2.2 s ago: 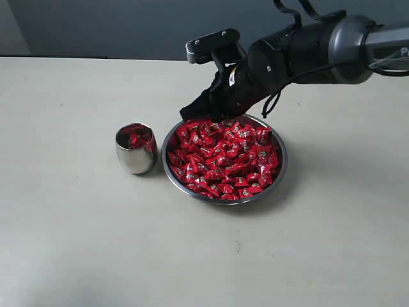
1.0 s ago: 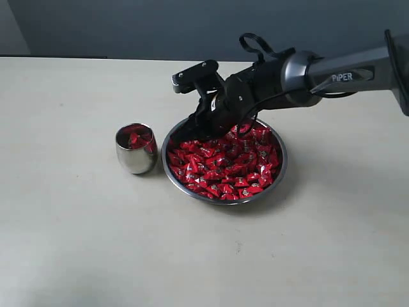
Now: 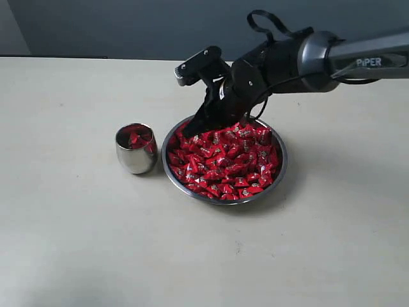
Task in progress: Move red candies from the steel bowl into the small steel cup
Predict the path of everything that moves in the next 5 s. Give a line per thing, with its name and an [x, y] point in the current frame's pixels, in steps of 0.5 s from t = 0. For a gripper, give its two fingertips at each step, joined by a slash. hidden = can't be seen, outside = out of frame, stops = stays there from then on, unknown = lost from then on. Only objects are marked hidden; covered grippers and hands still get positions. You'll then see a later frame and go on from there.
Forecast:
robot's right gripper: [210, 124]/[210, 124] [170, 111]/[170, 111] [133, 119]/[133, 119] [140, 124]/[140, 124] [142, 129]/[150, 122] [175, 120]/[196, 107] [200, 128]/[220, 118] [191, 131]/[211, 123] [201, 133]/[202, 133] [203, 115]/[203, 115] [195, 132]/[212, 125]

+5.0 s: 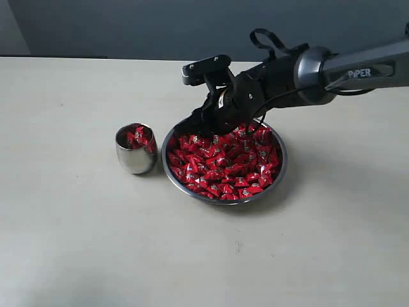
red wrapped candy: [203, 141] hidden hidden [137, 105] [125, 124] hidden hidden hidden hidden [126, 138] [126, 138]
robot's right gripper: [195, 132]/[212, 125] [203, 137]/[204, 136] [196, 104]/[196, 104] [126, 110]/[127, 110] [124, 130]/[125, 130] [132, 140]/[134, 138] [119, 132]/[138, 120] [216, 120]/[234, 111] [210, 133]/[227, 127] [208, 140]/[225, 134] [208, 143]/[222, 139]

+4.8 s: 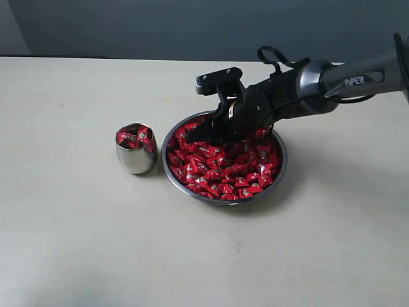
robot's right gripper: [206, 139]/[223, 133] [213, 138]/[214, 137] [214, 116]/[214, 116] [222, 137]/[222, 137] [218, 146]/[231, 142] [222, 155]/[235, 150] [220, 166]/[237, 159] [228, 161]/[229, 161] [224, 127]/[224, 127] [211, 148]/[233, 138] [209, 137]/[230, 130]

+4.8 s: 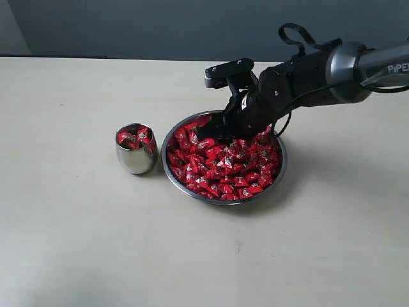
robot's right gripper: [213, 139]/[236, 131] [218, 136]/[219, 136] [199, 106]/[199, 106] [139, 117]/[139, 117] [132, 136]/[144, 129] [130, 116]/[152, 103] [202, 126]/[221, 116] [205, 130]/[224, 123] [205, 130]/[223, 124] [207, 127]/[226, 123] [216, 129]/[217, 129]

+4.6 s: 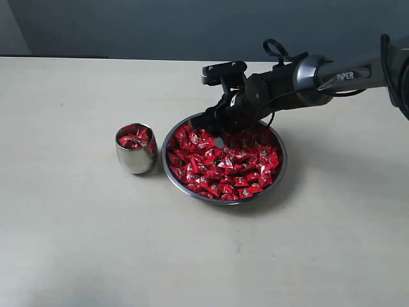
robot's right gripper: [207, 130]/[226, 125] [217, 130]/[218, 130] [213, 114]/[213, 113] [152, 110]/[152, 109] [134, 125]/[134, 125] [131, 135]/[138, 130] [130, 115]/[146, 107] [187, 136]/[203, 124] [217, 147]/[235, 137] [218, 157]/[235, 146] [210, 158]/[227, 147]

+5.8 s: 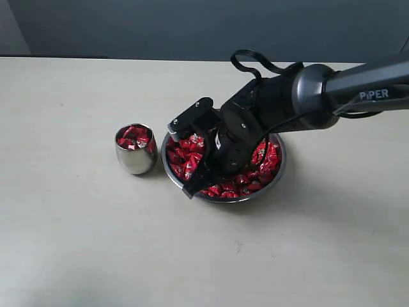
red wrapped candy: [192, 164] hidden [193, 163] hidden hidden hidden [149, 109] hidden hidden [137, 133] [137, 133]
robot's right gripper: [213, 177]/[214, 176] [207, 138]/[207, 137] [202, 155]/[202, 155] [203, 170]/[206, 168] [203, 167]/[203, 167] [182, 128]/[182, 128] [146, 128]/[146, 128] [140, 140]/[143, 138] [129, 125]/[148, 114] [193, 83]/[194, 82] [369, 111]/[369, 111]

